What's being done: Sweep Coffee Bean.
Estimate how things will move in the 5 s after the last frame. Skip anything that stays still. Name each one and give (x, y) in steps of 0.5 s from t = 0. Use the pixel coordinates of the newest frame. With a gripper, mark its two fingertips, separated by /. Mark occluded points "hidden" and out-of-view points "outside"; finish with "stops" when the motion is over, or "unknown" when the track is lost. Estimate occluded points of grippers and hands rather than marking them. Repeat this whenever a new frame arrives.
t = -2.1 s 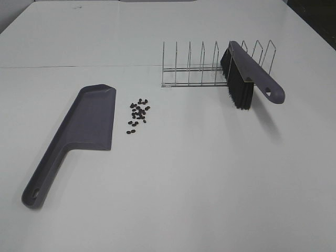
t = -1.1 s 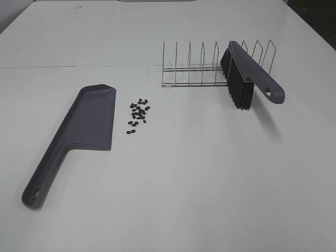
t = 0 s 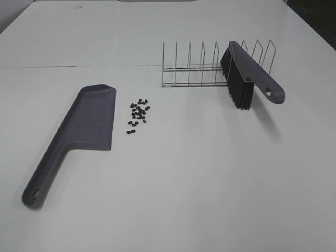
left gripper: outside outside outside outside outside outside outside outside (10, 146)/(43, 144) (26, 165)/(66, 165) (38, 168)/(64, 170)

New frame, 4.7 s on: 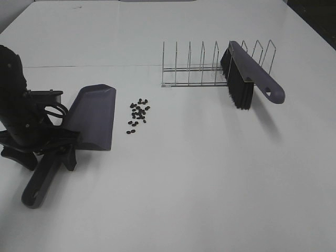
gray-purple dustpan: (74, 138) (74, 136) (69, 128) (67, 125) stops
left gripper: (33, 170)/(71, 170) (40, 165)/(59, 168) (35, 158)/(55, 160) (33, 155)/(52, 157) stops
right gripper: outside outside outside outside outside outside outside (242, 26)/(274, 24) (233, 46)/(260, 44) (231, 62)/(254, 60) (235, 71)/(253, 69)

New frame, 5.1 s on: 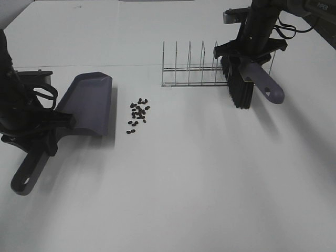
gray-purple dustpan: (68, 125) (68, 125) (66, 124) (69, 132) (76, 140) (84, 144) (86, 145) stops
gray-purple brush with black bristles: (248, 75) (251, 60) (256, 23) (243, 41) (224, 71) (206, 99) (174, 121) (144, 132) (133, 105) (161, 66) (207, 55)
dark coffee beans: (138, 114) (138, 114) (138, 114) (138, 114) (138, 114) (138, 114) hidden hidden (95, 124) stops
left gripper: (33, 153)/(53, 155) (33, 153)/(53, 155) (29, 151)/(49, 154) (33, 160)/(54, 163) (41, 169)/(61, 172) (50, 175)/(69, 177) (52, 176)/(71, 178) stops
right gripper: (235, 72)/(253, 70) (238, 59)/(256, 56) (241, 18)/(261, 14) (221, 38)/(243, 30) (204, 70)/(223, 63) (187, 98)/(204, 93) (155, 118)/(171, 113) (124, 127)/(140, 121) (113, 97)/(130, 91) (140, 57)/(159, 51) (186, 47)/(206, 41)

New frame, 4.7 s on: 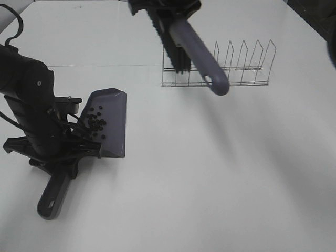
gray-purple dustpan: (87, 144) (87, 144) (87, 144) (87, 144) (87, 144) (87, 144) (87, 144) (87, 144) (87, 144) (92, 142) (101, 136)
gray-purple brush with black bristles: (186, 45) (225, 64) (263, 84) (271, 96) (264, 94) (259, 88) (254, 80) (250, 79) (245, 78) (242, 77) (242, 77)
dark coffee beans: (95, 124) (95, 124) (95, 124) (95, 124) (95, 124) (95, 124) (95, 124) (95, 124) (96, 124) (100, 122) (109, 117)
left gripper: (54, 176)/(73, 178) (54, 176)/(73, 178) (54, 176)/(73, 178) (54, 176)/(73, 178) (54, 176)/(73, 178) (54, 176)/(73, 178) (54, 176)/(73, 178) (54, 176)/(73, 178) (54, 176)/(73, 178) (58, 173)/(78, 176) (68, 166)/(88, 169)
right gripper: (165, 35)/(185, 28) (205, 57)/(225, 51) (245, 80)/(265, 74) (254, 94)/(273, 88) (248, 92)/(267, 87) (244, 85)/(263, 81) (240, 77)/(258, 73) (237, 76)/(254, 73) (231, 74)/(256, 73) (230, 71)/(261, 69) (234, 66)/(270, 63)

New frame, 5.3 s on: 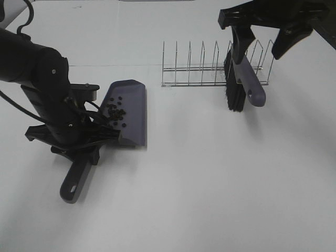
gray-purple dustpan: (108, 133) (115, 136) (119, 137) stops
dark coffee beans: (115, 114) (122, 118) (125, 119) stops
left gripper: (75, 162)/(94, 165) (83, 165)/(102, 167) (68, 146)/(90, 148) (22, 97)/(47, 98) outside outside outside outside outside outside outside
right gripper: (237, 64)/(276, 59) (276, 100)/(317, 96) (299, 122)/(335, 119) outside outside outside outside outside outside outside outside

